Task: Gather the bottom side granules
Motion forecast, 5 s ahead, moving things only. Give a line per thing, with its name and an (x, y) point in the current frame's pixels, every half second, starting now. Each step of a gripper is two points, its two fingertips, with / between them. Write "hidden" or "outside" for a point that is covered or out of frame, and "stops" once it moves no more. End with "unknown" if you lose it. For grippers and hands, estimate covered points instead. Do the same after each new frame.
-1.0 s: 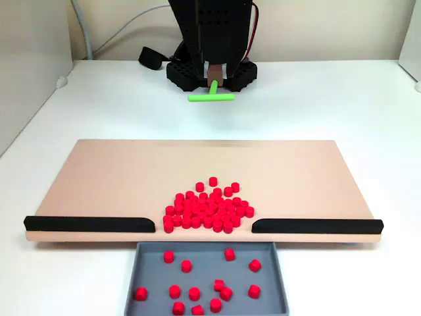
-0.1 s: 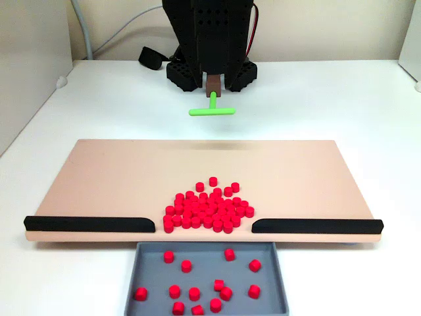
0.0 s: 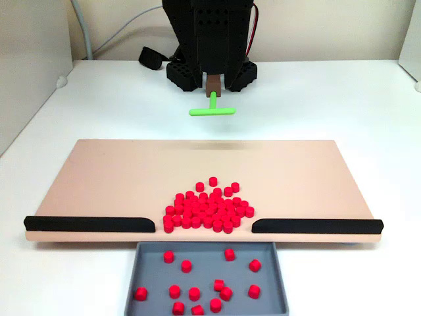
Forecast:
green T-shaped pusher with brown handle: (212, 98) (211, 103) (215, 115) (215, 128) (215, 141) (214, 153) (213, 158) (212, 163) (211, 167) (209, 169) (207, 172)
black robot gripper: (201, 86)/(227, 88) (200, 91)/(226, 92) (204, 102)/(228, 103) (204, 114)/(227, 115) (205, 127)/(226, 128) (205, 138)/(225, 138) (203, 142)/(224, 143) (201, 147)/(223, 147) (200, 151)/(222, 151) (199, 153)/(222, 154) (198, 156)/(221, 157)

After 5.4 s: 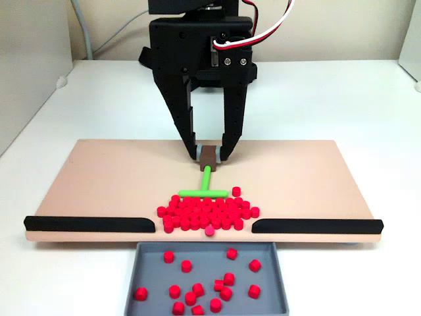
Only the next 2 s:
green T-shaped pusher with brown handle: (206, 174) (215, 130) (220, 103) stops
black robot gripper: (197, 157)/(220, 159) (204, 116)/(229, 117) (207, 91)/(234, 92) (206, 93)/(232, 93) (205, 93)/(230, 93)

